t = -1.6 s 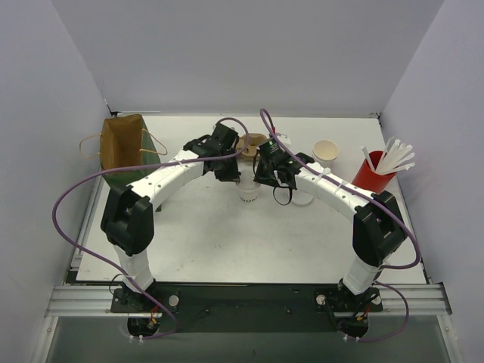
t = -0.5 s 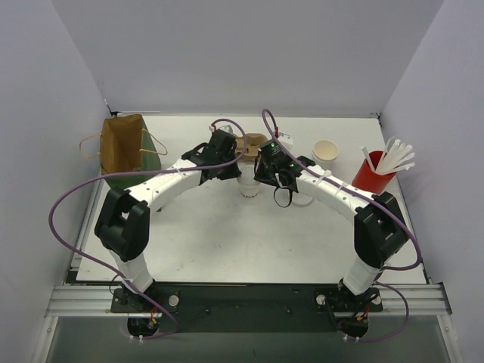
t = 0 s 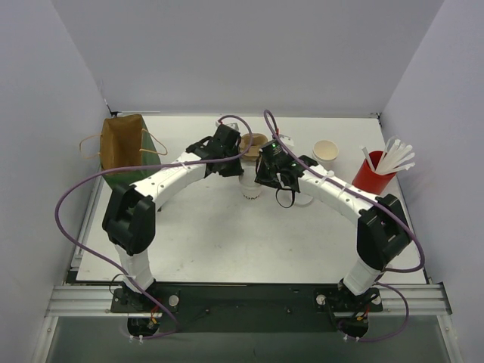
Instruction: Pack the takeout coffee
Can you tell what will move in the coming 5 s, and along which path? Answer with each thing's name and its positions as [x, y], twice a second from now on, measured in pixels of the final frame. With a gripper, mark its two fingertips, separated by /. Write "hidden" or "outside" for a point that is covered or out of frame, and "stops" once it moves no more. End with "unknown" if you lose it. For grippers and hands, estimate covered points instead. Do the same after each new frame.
white lidded coffee cup: [251, 183] [252, 184] [253, 185] [253, 184] [252, 185] [247, 191] stops
robot's left gripper: [239, 175]/[242, 175] [240, 175]/[244, 175] [239, 175]/[244, 175] [237, 176]/[244, 175] [236, 176]/[244, 175] [237, 177]/[241, 176] [232, 174]/[238, 174] [233, 185]/[239, 184] stops
robot's right gripper: [257, 180]/[262, 182] [260, 182]/[267, 183] [265, 168]/[272, 169] [260, 171]/[267, 171] [260, 176]/[265, 177] [254, 184]/[261, 186] [256, 172]/[263, 172] [252, 176]/[258, 175] [251, 177]/[257, 176] stops

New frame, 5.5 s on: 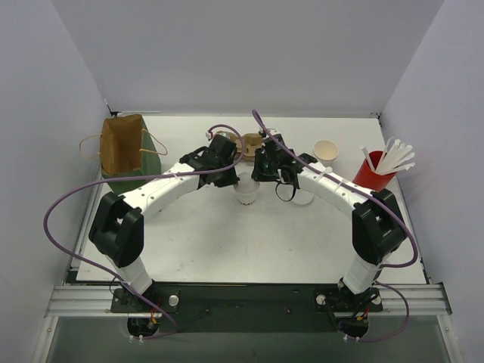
white lidded coffee cup: [247, 188] [246, 188] [247, 189] [247, 190] [247, 190] [247, 190] [247, 190] [247, 190] [251, 192] [264, 195] [315, 205]
robot's left gripper: [235, 184]/[237, 184] [235, 182]/[236, 182] [234, 185]/[239, 184] [228, 176]/[234, 175] [207, 168]/[213, 166] [208, 172]/[214, 170] [208, 172]/[215, 170] [208, 172]/[215, 170] [208, 172]/[215, 170] [209, 174]/[215, 172] [215, 177]/[222, 175]
robot's right gripper: [252, 178]/[255, 177] [252, 177]/[256, 177] [249, 177]/[257, 177] [248, 175]/[264, 174] [241, 184]/[262, 181] [238, 183]/[261, 178] [236, 184]/[260, 179] [236, 186]/[259, 181] [238, 185]/[258, 181] [252, 187]/[274, 184] [313, 195]/[336, 200]

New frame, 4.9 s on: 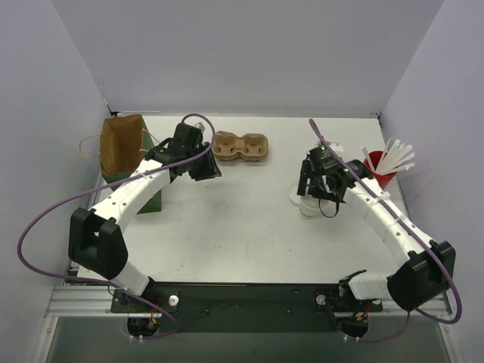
white lidded coffee cup: [310, 203] [349, 218] [347, 217] [346, 216] hidden hidden hidden hidden hidden [346, 216] [346, 216]
robot's left gripper: [214, 176]/[220, 174] [216, 179]/[223, 177] [216, 180]/[222, 178] [216, 178]/[223, 176] [212, 135]/[217, 134] [208, 142]/[213, 142] [207, 144]/[212, 144] [208, 145]/[213, 144] [210, 144]/[214, 144] stops
robot's right gripper: [304, 193]/[327, 196] [344, 207]/[365, 217] [339, 203]/[364, 215] [343, 195]/[369, 208] [269, 137]/[287, 139] [267, 142]/[280, 144] [261, 144]/[271, 145] [261, 141]/[268, 142] [260, 141]/[268, 142] [260, 145]/[267, 146] [261, 146]/[267, 146]

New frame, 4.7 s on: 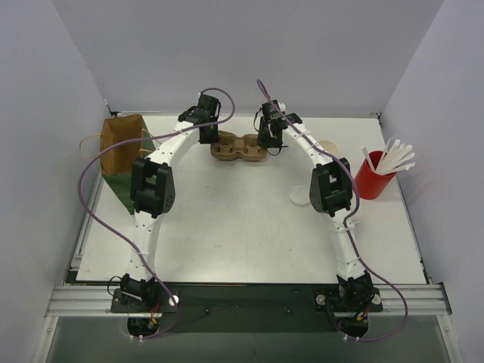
brown pulp cup carrier: [239, 146] [238, 145] [238, 145] [239, 145] [239, 143] [241, 148] [247, 178] [254, 207] [256, 219] stops
brown pulp cup carrier: [239, 149] [238, 149] [238, 149] [239, 149] [239, 149] [240, 150] [247, 155] [249, 158] [249, 157] [248, 147] [247, 142]
robot's left gripper: [210, 143]/[214, 143] [211, 141]/[211, 141] [212, 141]/[212, 141] [213, 141]/[213, 141] [212, 141]/[212, 141] [212, 140]/[212, 140] [217, 177]/[217, 177] [223, 204]/[223, 204] [222, 213]/[229, 212] [213, 190]/[224, 188] [181, 153]/[192, 150]
robot's right gripper: [261, 145]/[267, 146] [260, 146]/[266, 147] [260, 147]/[266, 147] [260, 142]/[267, 143] [263, 142]/[266, 142] [267, 141]/[270, 141] [278, 178]/[280, 178] [277, 188]/[280, 189] [261, 180]/[265, 180] [263, 166]/[267, 166] [262, 152]/[271, 153]

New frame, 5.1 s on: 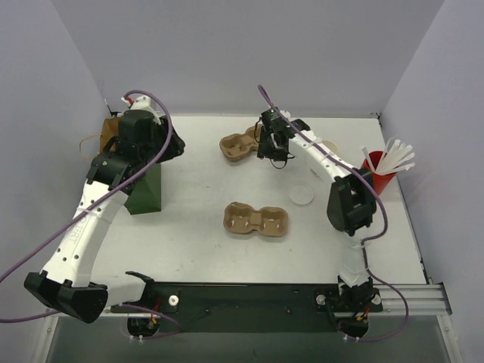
brown pulp cup carrier: [256, 219] [256, 219] [256, 219] [256, 219] [255, 218] [255, 207] [260, 201] [263, 199] [265, 194] [264, 180] [257, 173]
green paper bag: [132, 163] [132, 163] [132, 163] [132, 163] [132, 163] [132, 163] [132, 163] [131, 163] [136, 158] [168, 156] [198, 172]
robot's left gripper: [172, 146]/[184, 143] [159, 140]/[171, 136] [158, 140]/[170, 136] [156, 139]/[167, 135] [131, 130]/[143, 125] [90, 127]/[104, 122] [89, 141]/[103, 137] [98, 155]/[106, 153] [106, 146]/[106, 146] [158, 137]/[158, 137] [185, 155]/[185, 155]
robot's right gripper: [262, 158]/[273, 159] [258, 207]/[275, 209] [249, 215]/[266, 217] [247, 219]/[263, 220] [250, 221]/[261, 221] [250, 208]/[261, 208] [255, 202]/[265, 202] [257, 201]/[268, 200] [258, 200]/[269, 199] [259, 178]/[270, 176] [250, 172]/[259, 166]

